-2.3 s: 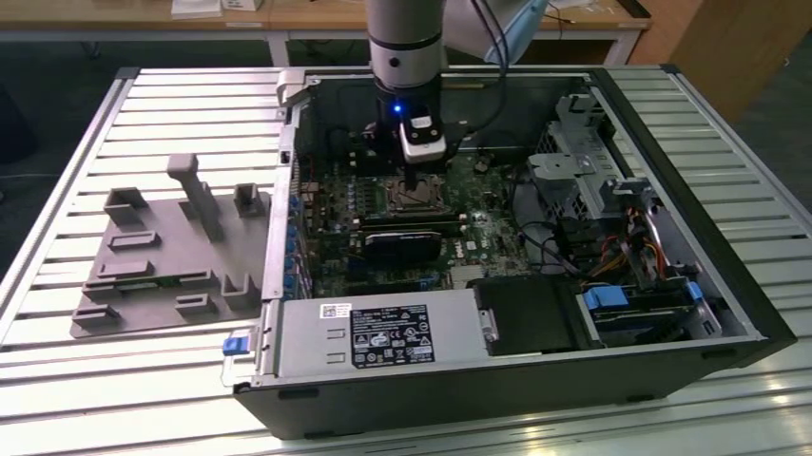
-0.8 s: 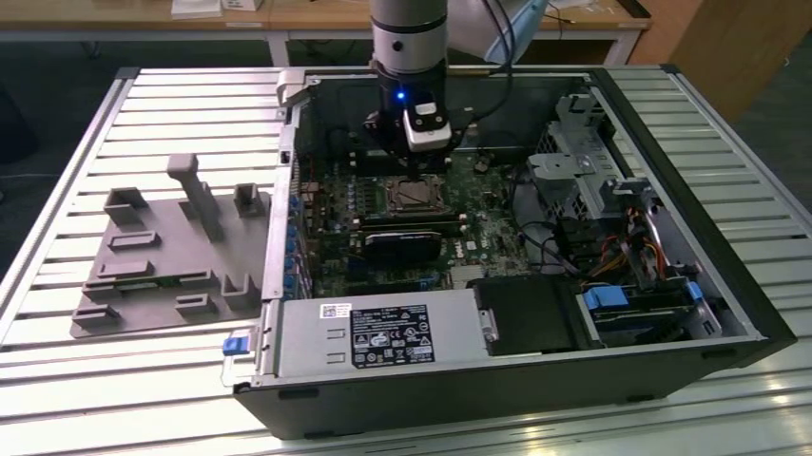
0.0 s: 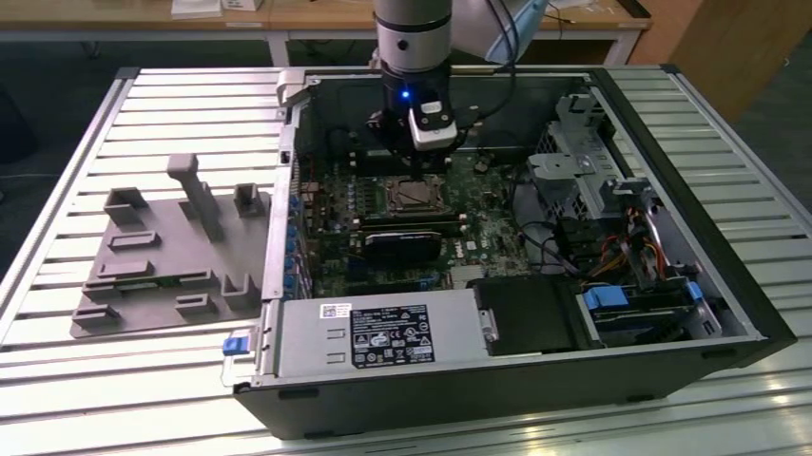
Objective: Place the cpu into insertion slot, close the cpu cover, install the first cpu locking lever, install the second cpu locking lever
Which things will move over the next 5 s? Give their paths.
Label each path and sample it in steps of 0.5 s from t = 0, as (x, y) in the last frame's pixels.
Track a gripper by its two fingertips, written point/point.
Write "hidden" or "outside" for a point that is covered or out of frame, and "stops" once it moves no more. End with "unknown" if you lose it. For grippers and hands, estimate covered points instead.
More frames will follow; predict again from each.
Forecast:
gripper: (417, 183)/(417, 183) (418, 181)/(418, 181) (418, 181)/(418, 181) (418, 181)/(418, 181) (418, 184)/(418, 184) (419, 188)/(419, 188) (420, 192)/(420, 192) (421, 197)/(421, 197) (421, 200)/(421, 200) stops

